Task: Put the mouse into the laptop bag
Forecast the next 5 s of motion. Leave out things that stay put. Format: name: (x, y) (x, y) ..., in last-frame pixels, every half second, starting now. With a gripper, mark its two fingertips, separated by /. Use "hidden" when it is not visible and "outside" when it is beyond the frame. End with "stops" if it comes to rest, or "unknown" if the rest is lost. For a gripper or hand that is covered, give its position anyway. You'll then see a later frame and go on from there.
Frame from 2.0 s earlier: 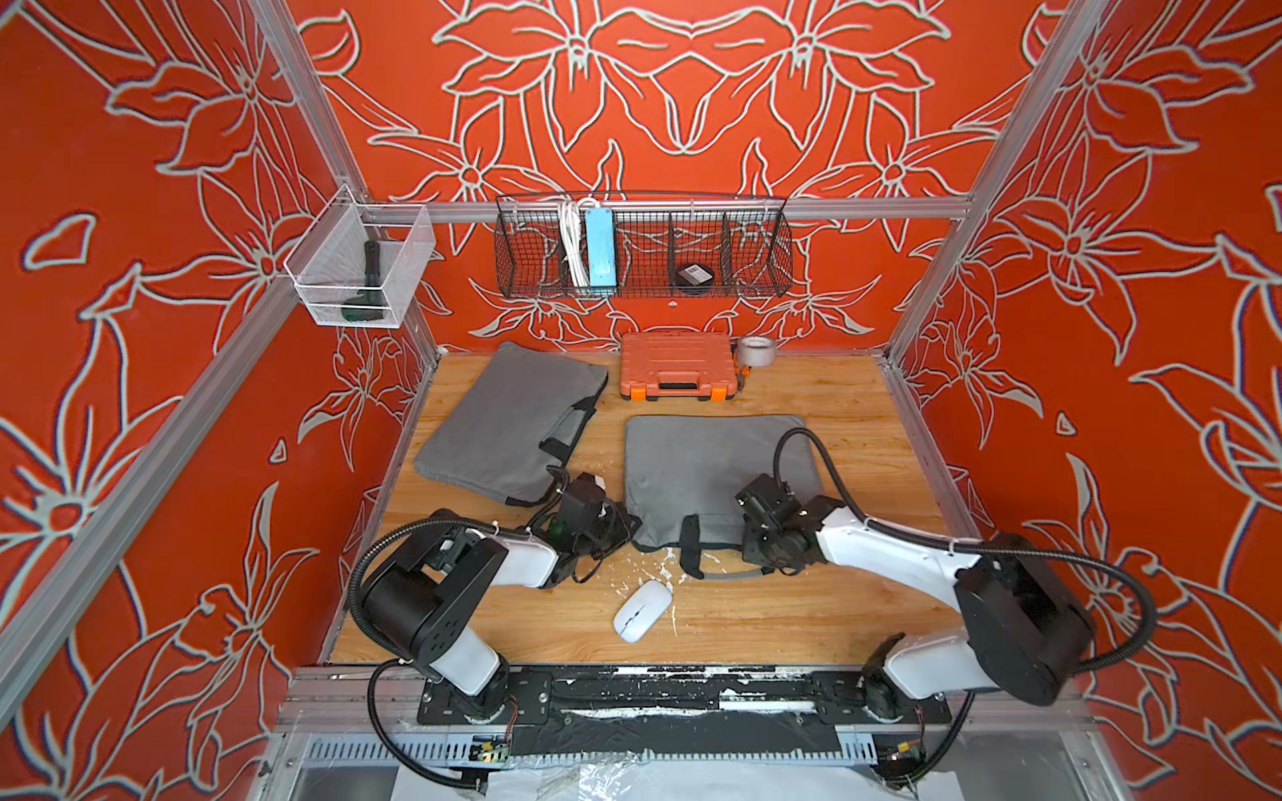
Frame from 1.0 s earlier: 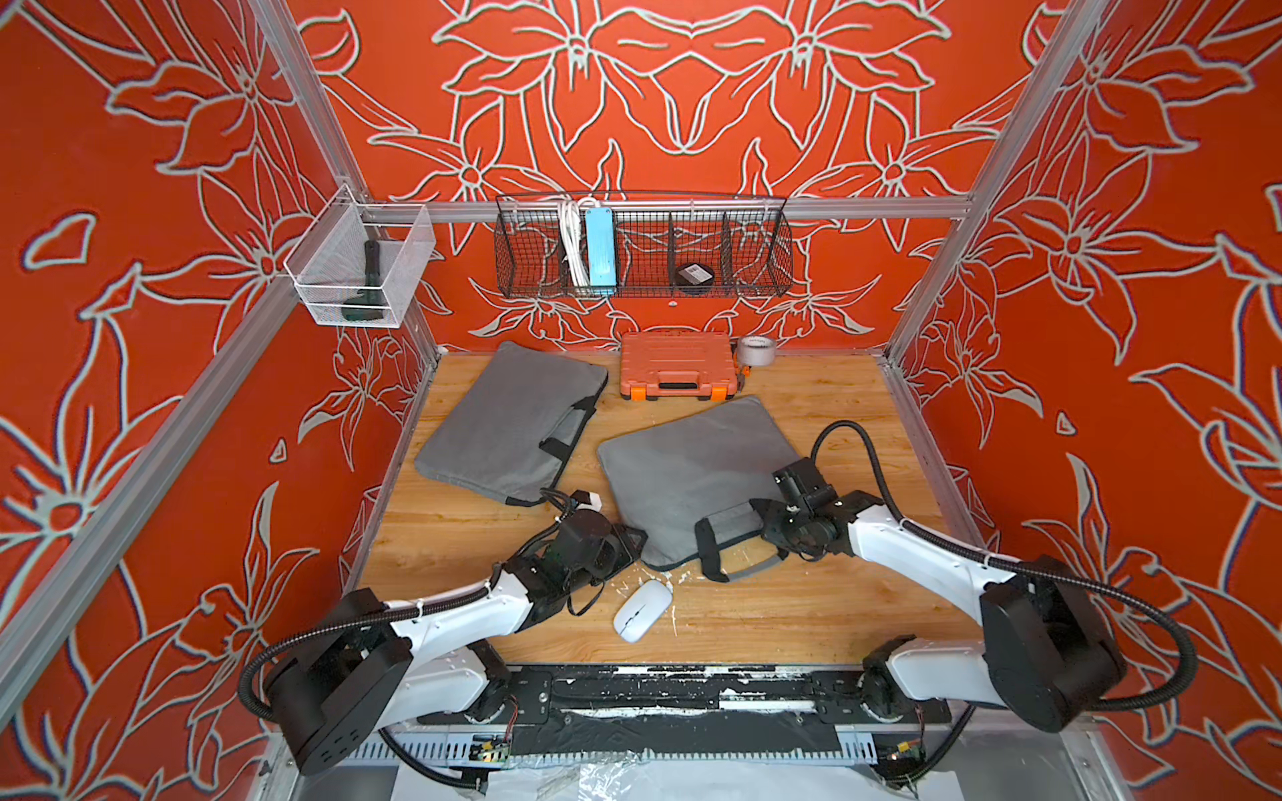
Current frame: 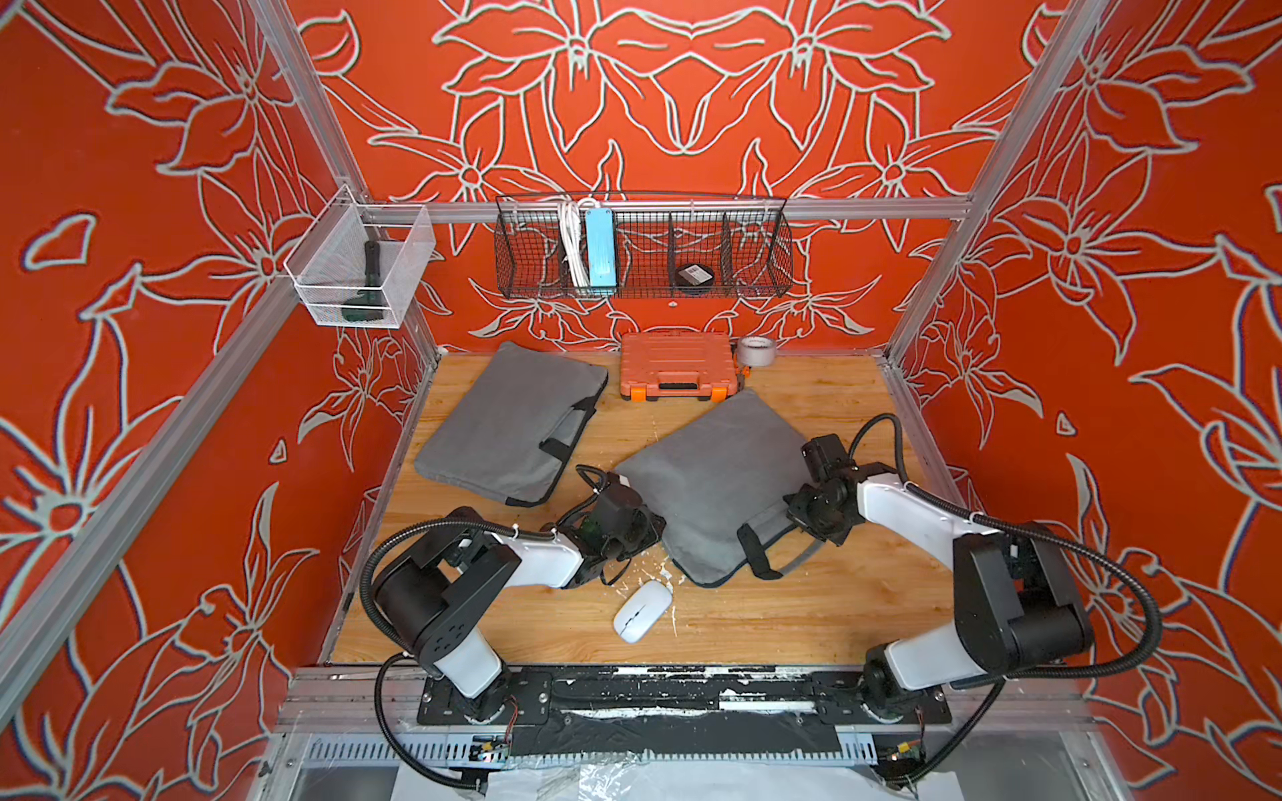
grey laptop bag: (723, 485) (734, 485) (731, 487) (735, 484) (756, 482) (767, 486) (762, 492) (725, 494) (701, 492) (709, 491) (711, 490)
robot's left gripper: (659, 526)/(665, 522) (667, 517)/(668, 517) (667, 516)/(668, 515) (657, 542)/(680, 529) (667, 530)/(694, 515) (693, 508)/(694, 507) (689, 505)/(690, 504) (642, 542)/(643, 541) (640, 562)/(666, 541) (677, 574)/(708, 554) (723, 575)/(739, 566)
robot's right gripper: (802, 527)/(803, 527) (755, 551)/(756, 552) (726, 573)/(727, 573) (760, 555)/(761, 556) (796, 555)/(797, 556) (788, 566)/(789, 567) (770, 586)/(771, 587) (766, 587)/(767, 587) (780, 559)/(780, 560) stops

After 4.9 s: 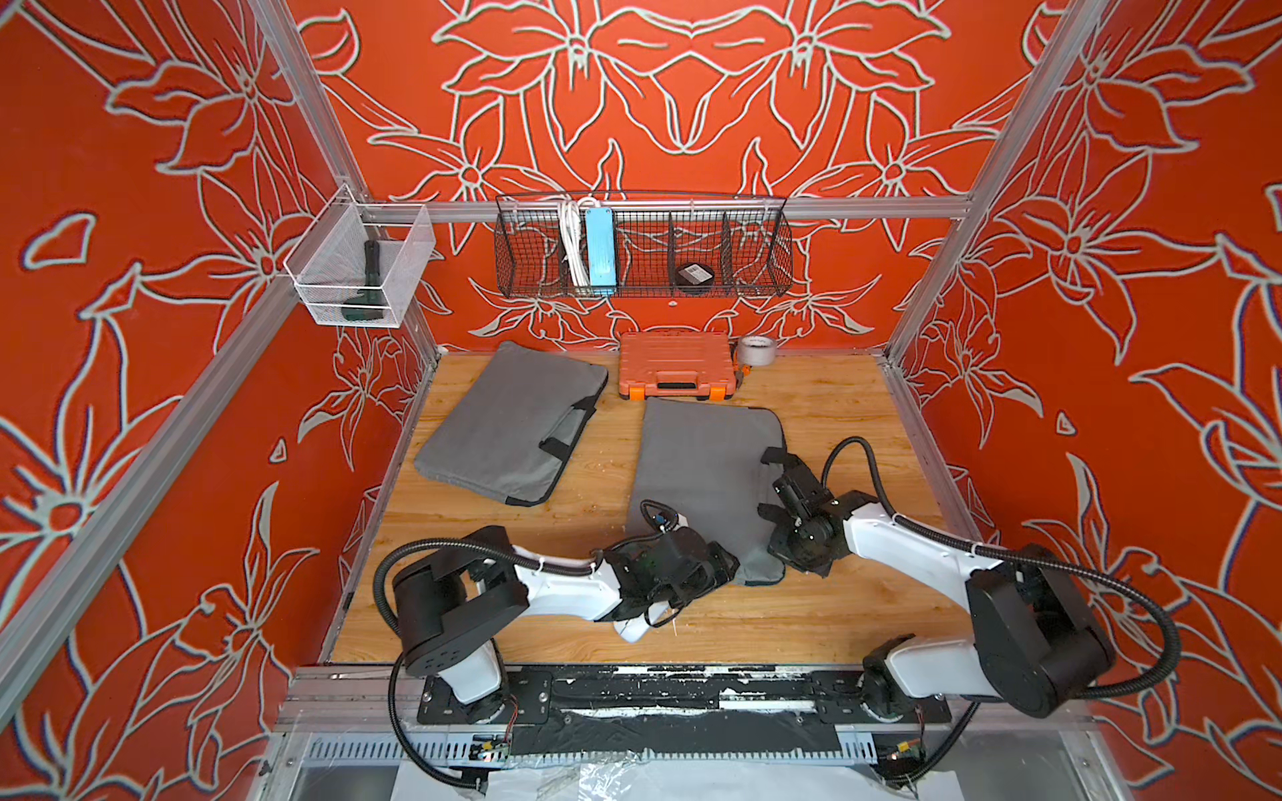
robot's left gripper: (706, 582)/(738, 565) (736, 568)/(738, 567) (737, 559)/(738, 558) (731, 559)/(749, 549) (667, 551)/(691, 535) (672, 543)/(672, 543) (665, 542)/(674, 536) (703, 584)/(733, 571) (733, 566)/(739, 562) (732, 563)/(733, 562) (725, 563)/(727, 562)
robot's right gripper: (783, 558)/(784, 559) (790, 561)/(791, 561) (789, 585)/(790, 586) (778, 590)/(779, 590) (762, 582)/(763, 582) (752, 588)/(753, 588) (749, 582)/(750, 582) (760, 580)/(761, 580) (760, 581)/(761, 581) (748, 585)/(749, 585) (737, 584)/(737, 584)

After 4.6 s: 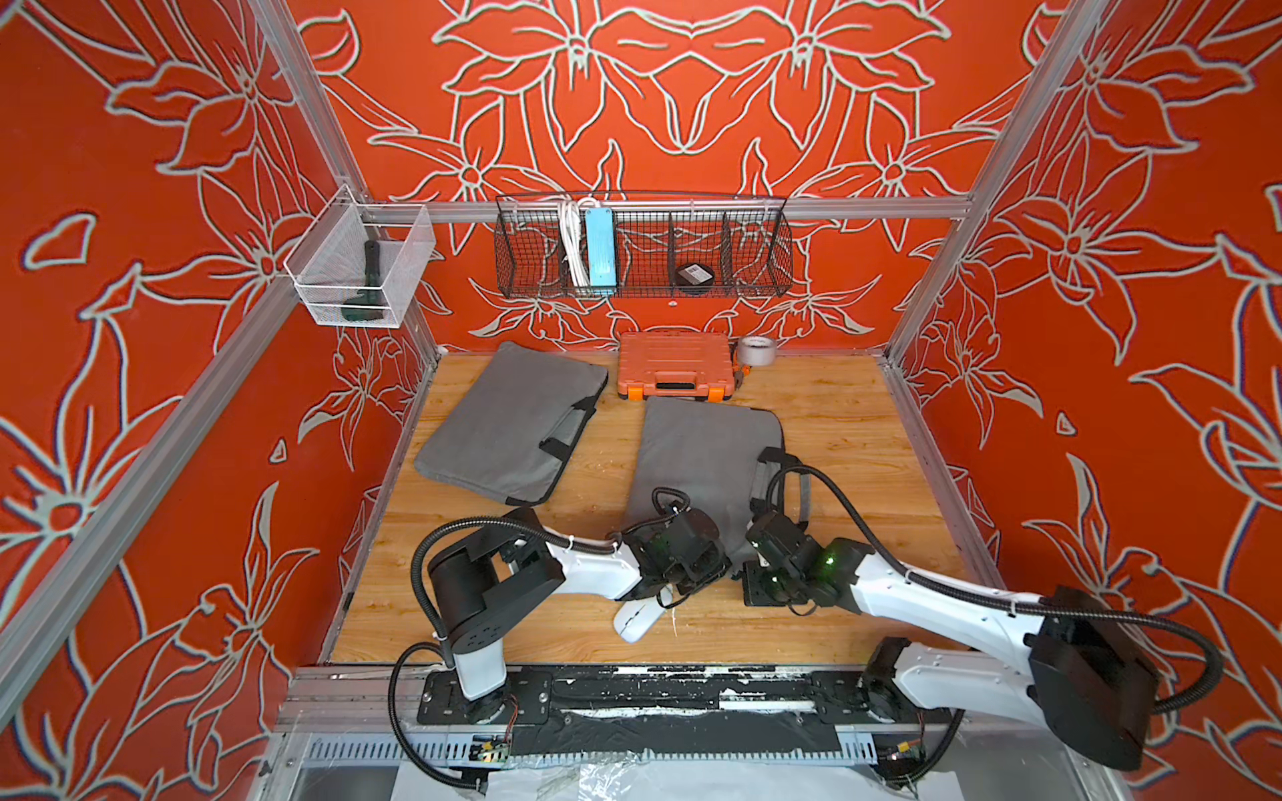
robot's left gripper: (728, 563)/(729, 562) (726, 562)/(727, 561) (716, 566)/(727, 560) (695, 560)/(714, 549) (698, 564)/(720, 565) (724, 576)/(745, 587) (740, 577)/(758, 589) (755, 573)/(756, 573) (735, 576)/(736, 576) (732, 582)/(733, 582) (731, 602)/(731, 602)
robot's right gripper: (745, 590)/(745, 590) (726, 586)/(745, 585) (744, 574)/(771, 576) (747, 577)/(755, 578) (747, 567)/(749, 567) (745, 558)/(746, 558) (743, 558)/(745, 559) (744, 556)/(745, 556) (745, 552)/(746, 553) (743, 555)/(744, 555) (741, 549)/(759, 554)

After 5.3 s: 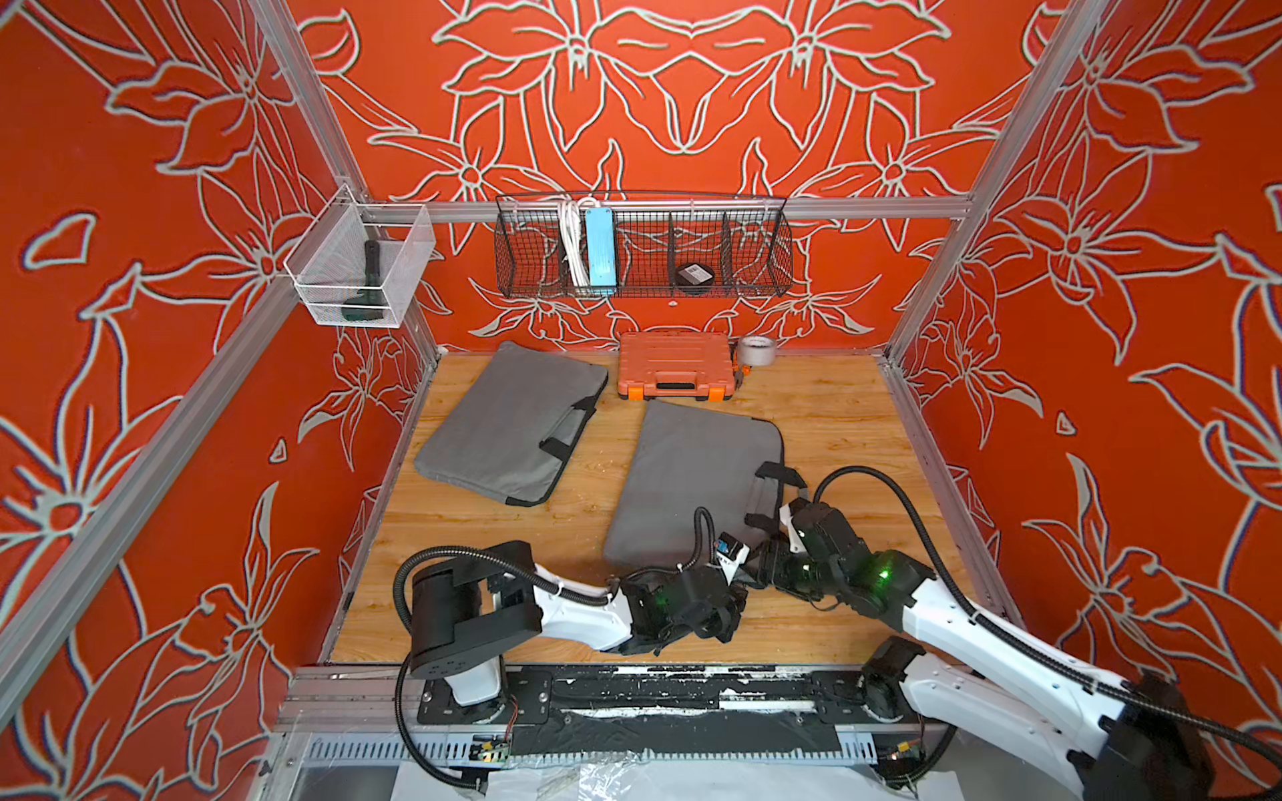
white computer mouse: hidden hidden hidden (641, 611) (641, 611) (641, 611) hidden hidden hidden hidden (856, 557)
robot's left gripper: (747, 597)/(748, 598) (753, 602)/(754, 602) (728, 597)/(728, 597) (696, 581)/(721, 591) (602, 519)/(628, 512) (533, 551)/(556, 533) (535, 553)/(558, 535) (535, 553)/(558, 534) (554, 544)/(575, 529) (708, 516)/(737, 518) (755, 509)/(783, 517)
robot's right gripper: (742, 563)/(767, 573) (752, 572)/(752, 572) (748, 566)/(749, 567) (744, 561)/(768, 569) (734, 593)/(776, 594) (635, 615)/(679, 606) (591, 614)/(635, 602) (608, 619)/(640, 607) (642, 589)/(673, 579) (815, 515)/(845, 528) (844, 539)/(871, 558)

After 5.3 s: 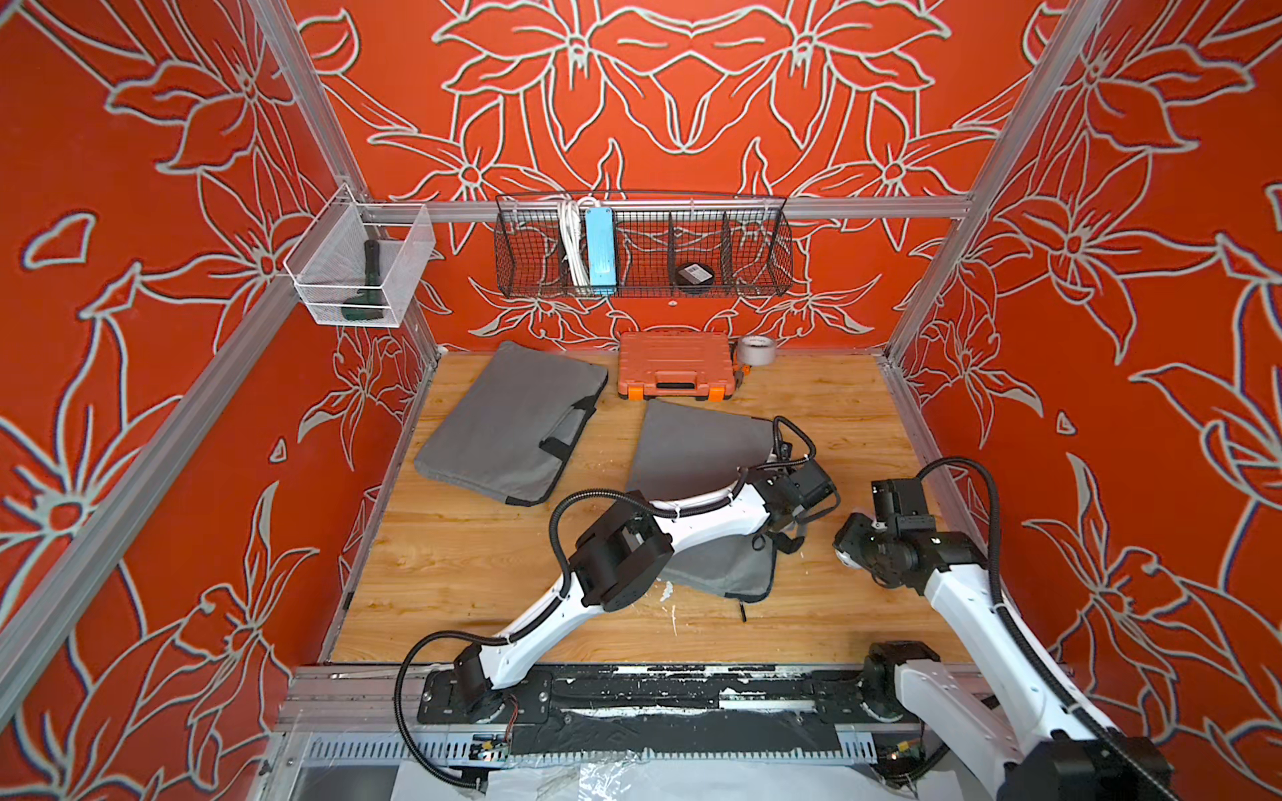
grey laptop bag: (699, 497) (694, 490) (688, 491) (680, 490) stops
white computer mouse: (853, 553) (826, 538) (794, 495) (765, 468) hidden hidden hidden hidden hidden hidden hidden
robot's left gripper: (754, 495)/(777, 503) (762, 485)/(763, 485) (754, 466)/(754, 466) (742, 465)/(743, 465) (738, 470)/(738, 470) (695, 496)/(729, 496) (616, 595)/(642, 584) (627, 595)/(650, 581) (633, 591)/(658, 575) (638, 594)/(663, 573) (662, 574)/(662, 574)
robot's right gripper: (841, 536)/(868, 555) (816, 529)/(840, 546) (772, 477)/(792, 493) (740, 449)/(764, 467) (766, 465)/(782, 476) (771, 511)/(799, 529) (721, 559)/(755, 567) (715, 564)/(717, 564) (720, 557)/(721, 558) (722, 555)/(724, 556) (718, 552)/(736, 555)

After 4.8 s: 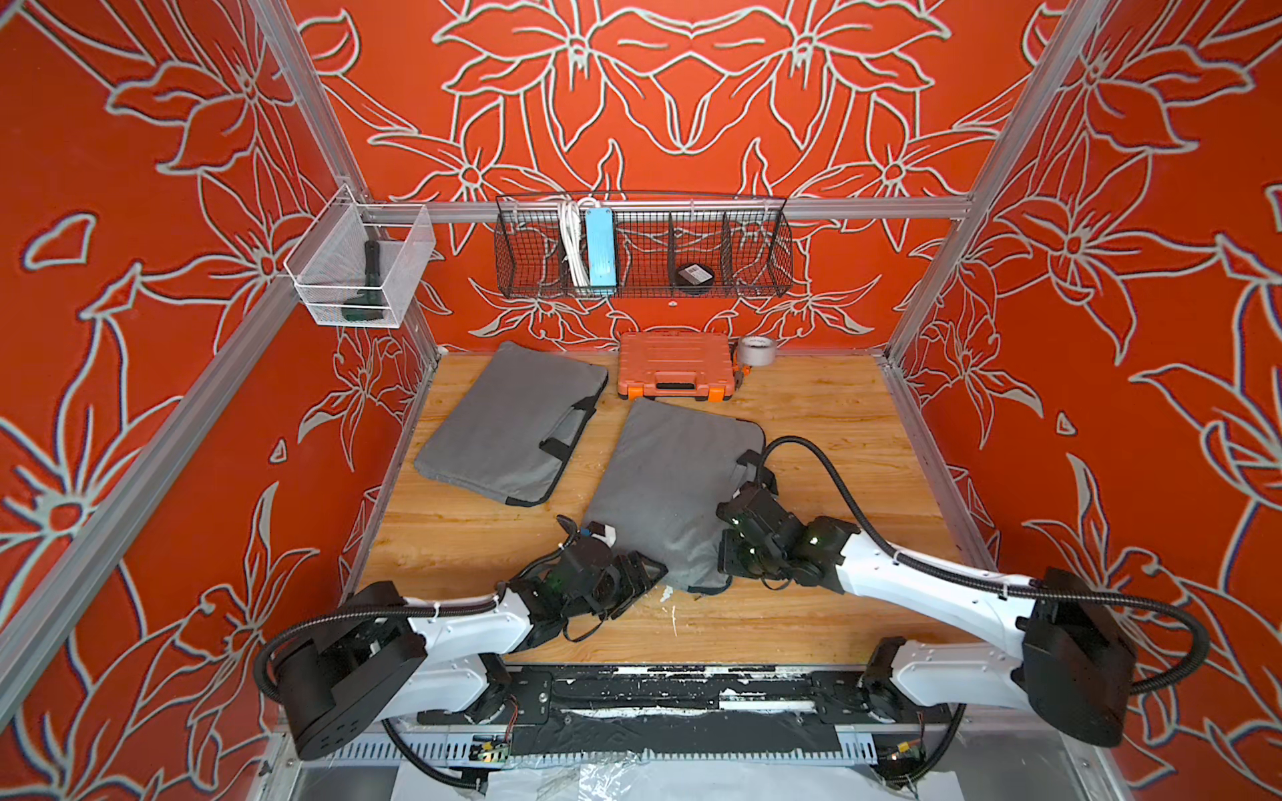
grey laptop bag: (673, 493) (680, 491) (688, 485) (693, 481) (693, 481) (693, 479) (680, 482) (662, 488) (648, 493) stops
robot's left gripper: (645, 591)/(667, 572) (673, 563)/(673, 562) (689, 551)/(690, 550) (690, 552)/(690, 551) (690, 550)/(691, 550) (691, 544)/(692, 544) (660, 548)/(660, 548) (620, 559)/(635, 540) (625, 611)/(640, 590) (627, 591)/(628, 591) (622, 584)/(622, 584)
robot's right gripper: (721, 554)/(723, 555) (725, 549)/(753, 552) (725, 581)/(740, 579) (723, 577)/(737, 575) (718, 571)/(735, 569) (731, 562)/(733, 562) (739, 573)/(740, 573) (702, 586)/(703, 585) (651, 606)/(652, 606) (646, 616)/(647, 616) (675, 582)/(676, 582)

